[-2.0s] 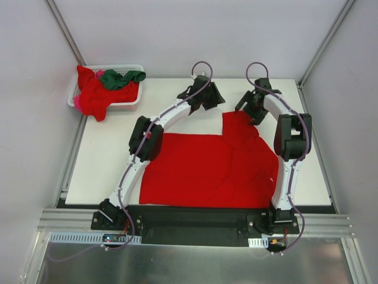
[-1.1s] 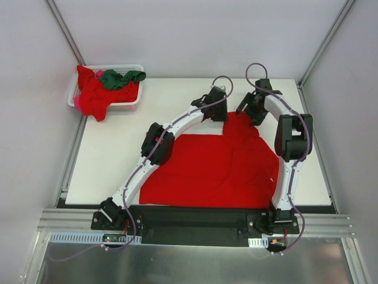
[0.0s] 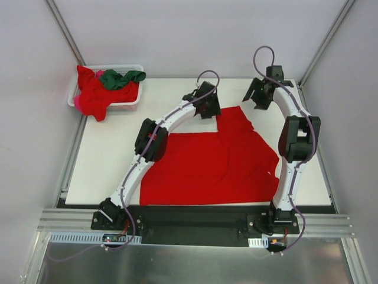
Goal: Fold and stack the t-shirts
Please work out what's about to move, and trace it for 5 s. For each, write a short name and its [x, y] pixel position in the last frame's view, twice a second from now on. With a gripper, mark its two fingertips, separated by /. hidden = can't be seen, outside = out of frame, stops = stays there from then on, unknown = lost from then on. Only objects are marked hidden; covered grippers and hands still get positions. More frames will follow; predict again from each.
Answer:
robot's left gripper: [211, 116]/[220, 114] [172, 108]/[188, 101] [157, 124]/[174, 119] [152, 124]/[169, 119] [150, 127]/[167, 121] [150, 127]/[167, 122] [149, 128]/[167, 123] [147, 130]/[164, 124] [144, 129]/[162, 123] [141, 131]/[151, 126] [141, 133]/[148, 130]
robot's right gripper: [244, 101]/[255, 108] [241, 100]/[249, 101] [236, 102]/[246, 102] [237, 114]/[245, 113] [242, 122]/[249, 121] [249, 104]/[257, 107] [240, 111]/[248, 113] [244, 111]/[250, 113] [242, 114]/[245, 115] [245, 116]/[245, 116] [246, 116]/[246, 116]

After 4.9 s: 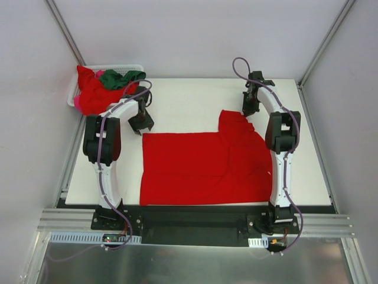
red t-shirt: [212, 164] [212, 164] [212, 164] [212, 164] [210, 156] [210, 149] [211, 144] [211, 143] [211, 144] [210, 143] [211, 140]
robot's left gripper: [140, 134]/[148, 130] [141, 134]/[148, 130] [142, 135]/[147, 132] [145, 132]/[146, 132] [149, 115]/[149, 115] [152, 109]/[152, 109] [154, 106]/[155, 105] [152, 112]/[152, 112] [146, 108]/[146, 107] [149, 102]/[150, 102] [149, 100]/[150, 100]
robot's right gripper: [246, 116]/[246, 116] [246, 116]/[246, 116] [246, 116]/[246, 116] [247, 116]/[247, 116] [252, 103]/[252, 103] [254, 91]/[254, 91] [256, 86]/[256, 86] [265, 79]/[265, 79] [265, 94]/[265, 94] [271, 88]/[271, 88] [273, 84]/[273, 84]

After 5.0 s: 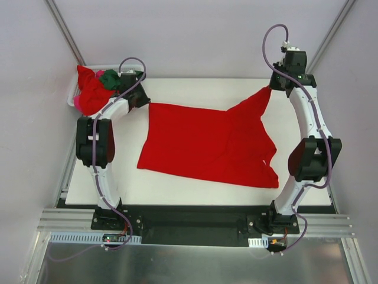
red t-shirt: [211, 140] [210, 144] [209, 154] [209, 156] stops
robot's left gripper: [149, 100]/[150, 100] [148, 107]/[149, 107] [145, 120]/[146, 120] [143, 125]/[143, 125] [142, 135]/[143, 135] [142, 138]/[142, 138] [142, 138]/[142, 138] [129, 134]/[147, 129] [146, 131]/[162, 124] [146, 135]/[162, 127] [145, 134]/[161, 127]
robot's right gripper: [273, 84]/[273, 84] [276, 98]/[276, 98] [274, 122]/[274, 122] [276, 131]/[276, 131] [273, 151]/[273, 151] [272, 155]/[272, 155] [272, 155]/[272, 156] [258, 150]/[279, 154] [243, 147]/[260, 150] [245, 147]/[253, 148] [250, 152]/[250, 152]

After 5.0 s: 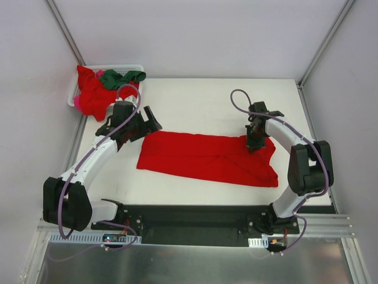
red t-shirt: [209, 158] [209, 158] [209, 158] [209, 158] [209, 157] [212, 147] [214, 139] [214, 138] [214, 138] [211, 137] [206, 142]
robot's left gripper: [145, 134]/[161, 127] [144, 135]/[160, 128] [143, 139]/[160, 132] [153, 137]/[169, 130] [156, 149]/[173, 142] [159, 144]/[175, 136] [157, 128]/[175, 122] [154, 118]/[172, 122] [169, 126]/[182, 134] [167, 135]/[183, 139] [178, 166]/[197, 166]
robot's right gripper: [250, 152]/[250, 152] [240, 160]/[240, 160] [218, 172]/[236, 171] [231, 138]/[250, 147] [235, 150]/[251, 162] [240, 133]/[256, 143] [245, 114]/[261, 124] [250, 125]/[266, 139] [238, 127]/[247, 143] [236, 126]/[245, 141] [221, 105]/[234, 117]

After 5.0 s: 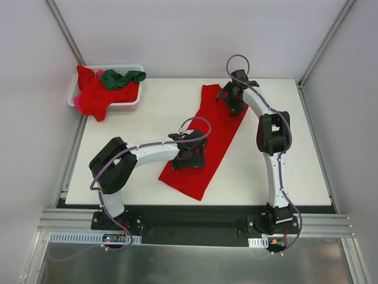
robot's left gripper: [182, 169]/[200, 168] [194, 178]/[213, 175] [193, 178]/[212, 174] [191, 178]/[210, 174] [190, 178]/[210, 175] [189, 161]/[211, 160] [142, 160]/[159, 149] [165, 186]/[177, 179] [169, 192]/[177, 188] [172, 192]/[176, 191] [175, 192]/[175, 191]
robot's right gripper: [218, 103]/[231, 115] [204, 102]/[218, 111] [199, 100]/[213, 109] [199, 101]/[213, 109] [199, 101]/[213, 109] [202, 90]/[217, 99] [228, 129]/[244, 136] [225, 195]/[236, 201] [222, 190]/[229, 194] [219, 191]/[224, 194] [221, 197]/[222, 197]

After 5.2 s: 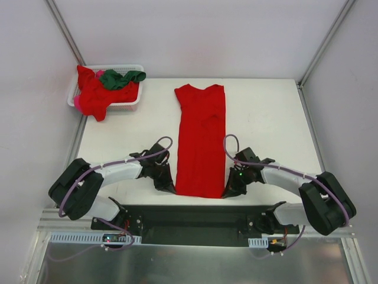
red t-shirt: [201, 141] [202, 133] [202, 122] [202, 119] [202, 119] [203, 119] [203, 119] [203, 119] [202, 132] [201, 145] [198, 137]
robot's left gripper: [175, 191]/[176, 191] [179, 165]/[180, 164] [182, 131]/[183, 131] [183, 123]/[184, 123] [172, 118]/[188, 113] [171, 135]/[186, 130] [174, 155]/[185, 152] [178, 151]/[182, 150] [176, 166]/[176, 166] [173, 170]/[174, 170] [175, 128]/[175, 128]
robot's right gripper: [222, 197]/[223, 197] [223, 175]/[223, 175] [225, 143]/[225, 143] [223, 127]/[223, 127] [219, 111]/[232, 119] [221, 131]/[233, 137] [221, 150]/[231, 154] [225, 154]/[226, 155] [227, 169]/[227, 169] [230, 180]/[230, 180] [227, 141]/[227, 141]

